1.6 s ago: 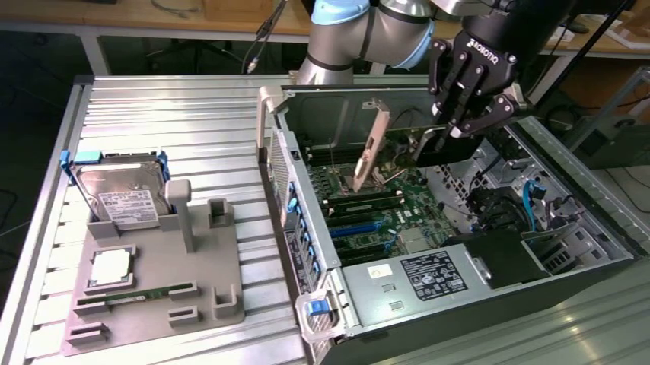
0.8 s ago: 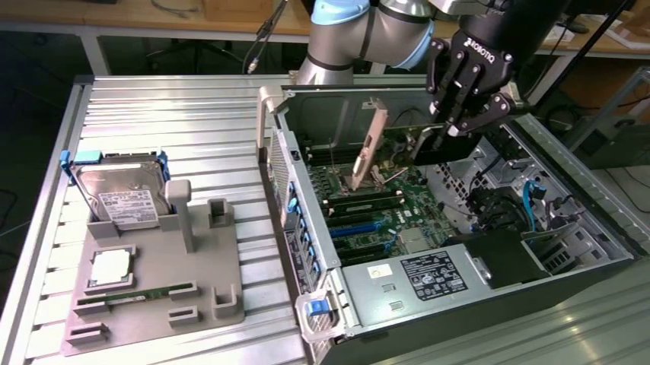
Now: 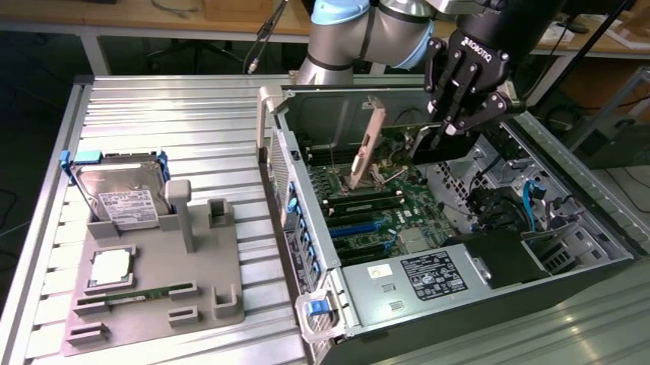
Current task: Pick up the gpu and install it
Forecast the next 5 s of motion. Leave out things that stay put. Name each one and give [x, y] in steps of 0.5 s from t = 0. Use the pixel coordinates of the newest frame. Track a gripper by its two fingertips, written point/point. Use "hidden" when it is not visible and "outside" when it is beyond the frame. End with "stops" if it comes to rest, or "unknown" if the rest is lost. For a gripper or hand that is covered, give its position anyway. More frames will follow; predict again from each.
gripper: [430, 133]/[438, 142] [429, 132]/[437, 142] [428, 132]/[436, 142] [427, 132]/[434, 141] [426, 131]/[433, 140] [424, 130]/[431, 139] [423, 130]/[430, 139] [423, 130]/[430, 139] [422, 131]/[429, 140] [420, 134]/[427, 143] [419, 137]/[425, 146]

